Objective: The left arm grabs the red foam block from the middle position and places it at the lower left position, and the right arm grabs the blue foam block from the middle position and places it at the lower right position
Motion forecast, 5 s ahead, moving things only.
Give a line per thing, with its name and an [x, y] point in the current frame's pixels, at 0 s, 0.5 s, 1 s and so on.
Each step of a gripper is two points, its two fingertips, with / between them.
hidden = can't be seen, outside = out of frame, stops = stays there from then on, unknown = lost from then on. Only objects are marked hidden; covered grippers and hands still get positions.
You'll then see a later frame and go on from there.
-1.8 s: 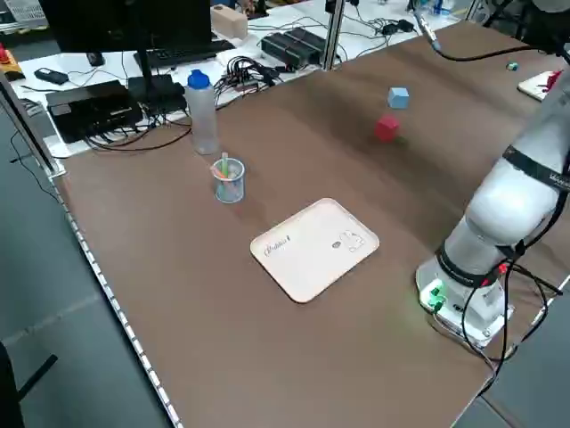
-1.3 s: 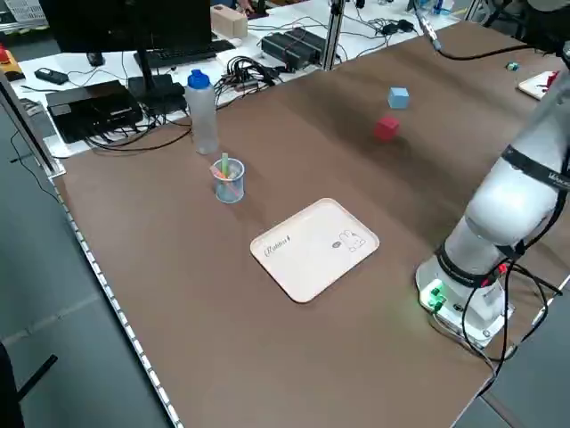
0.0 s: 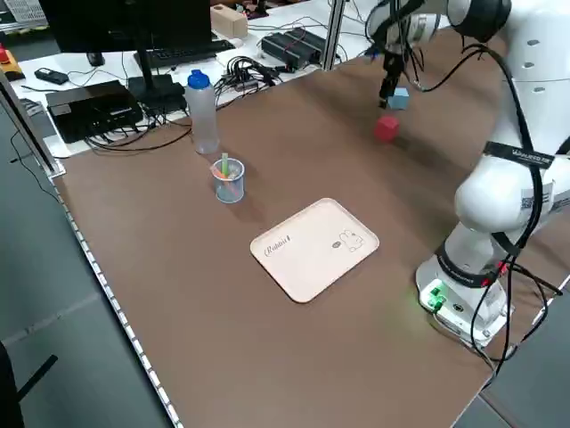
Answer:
red foam block: [387, 128] [387, 128] [386, 128] [384, 126] [376, 112] [359, 121] [329, 162] [303, 199] [292, 223] [281, 246] [281, 247]
left gripper: [382, 108]/[392, 94] [379, 119]/[392, 105] [380, 124]/[391, 113] [380, 126]/[389, 117] [372, 114]/[381, 104] [354, 123]/[365, 112] [322, 164]/[335, 151] [294, 202]/[309, 187] [284, 227]/[297, 211] [273, 252]/[286, 235] [260, 202]/[279, 186]
right gripper: outside outside outside outside outside [444, 56]/[450, 53] [422, 68]/[429, 65] [405, 78]/[412, 74] outside outside outside

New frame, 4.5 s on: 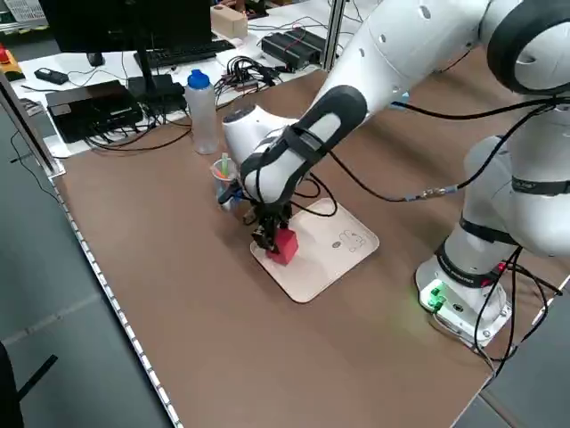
left gripper: [273, 252]/[286, 235] [260, 202]/[279, 186] [247, 151]/[272, 138] [234, 101]/[265, 89] outside outside outside outside outside outside outside
right gripper: outside outside outside [395, 86]/[403, 89] [395, 90]/[401, 89] [395, 95]/[400, 89] stops

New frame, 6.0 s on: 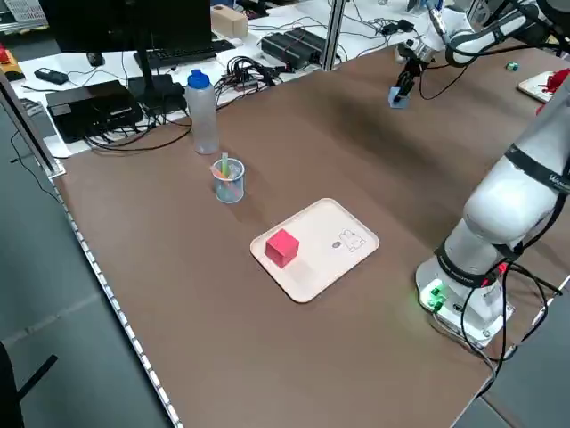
blue foam block: [398, 98] [414, 75] [430, 52] hidden hidden hidden hidden hidden hidden [556, 66] hidden
right gripper: [396, 101]/[398, 91] [411, 77]/[415, 69] [426, 54]/[432, 46] outside outside outside outside outside outside [556, 65]/[559, 58] outside

